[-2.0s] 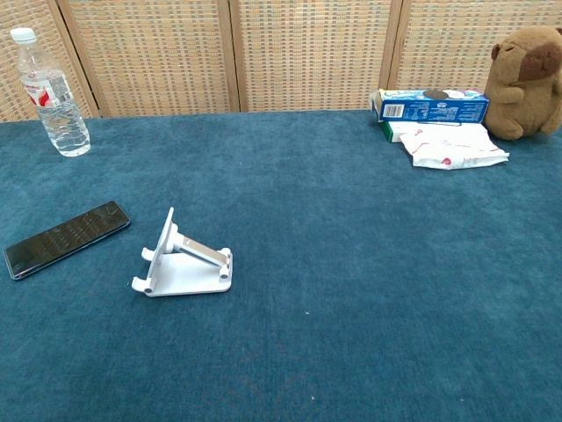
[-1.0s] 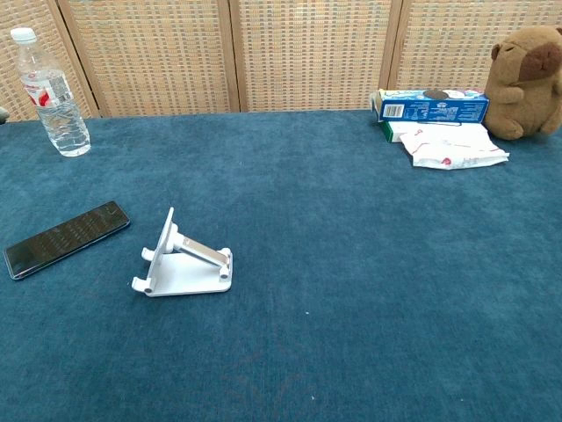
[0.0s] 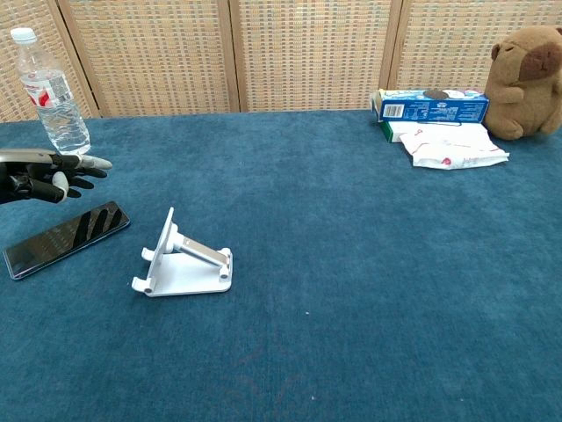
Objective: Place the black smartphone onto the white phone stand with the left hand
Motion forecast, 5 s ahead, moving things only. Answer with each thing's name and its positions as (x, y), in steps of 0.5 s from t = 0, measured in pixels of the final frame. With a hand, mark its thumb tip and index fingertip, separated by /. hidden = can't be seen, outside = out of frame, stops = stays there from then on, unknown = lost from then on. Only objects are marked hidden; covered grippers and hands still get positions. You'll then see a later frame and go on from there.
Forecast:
black smartphone: (68, 240) (69, 241) (71, 243) (71, 244) (71, 244) (71, 244) (71, 244) (71, 244) (71, 244) (71, 248) (70, 215)
left robot hand: (60, 174)/(112, 165) (77, 189)/(128, 179) (93, 198)/(153, 187) (92, 225)/(141, 171) (80, 242)/(106, 163) (80, 252)/(97, 183) (83, 255)/(97, 203) (86, 258)/(98, 211) (87, 262)/(98, 217) (90, 264)/(94, 222) (89, 229)/(92, 189)

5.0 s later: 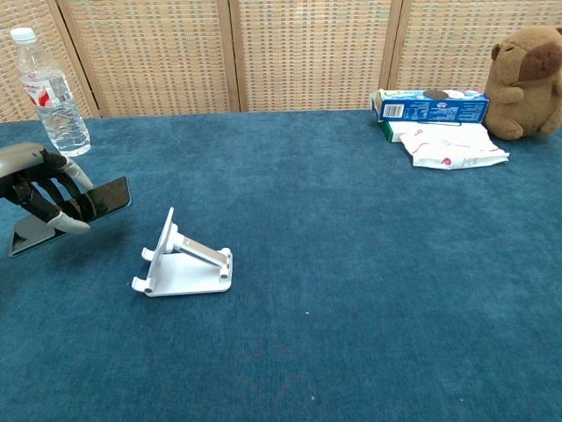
black smartphone: (70, 215) (95, 148) (98, 163) (129, 203) (152, 206) (154, 211) (153, 216) (155, 223) (157, 227) stops
left robot hand: (89, 229)/(92, 189) (102, 161)/(111, 116) (91, 190)/(106, 124) (120, 233)/(134, 160) (147, 231)/(158, 169) (150, 234)/(160, 174) (150, 238)/(158, 179) (153, 245)/(163, 187) (153, 251)/(154, 152) (131, 236)/(130, 129) (121, 222)/(120, 111)

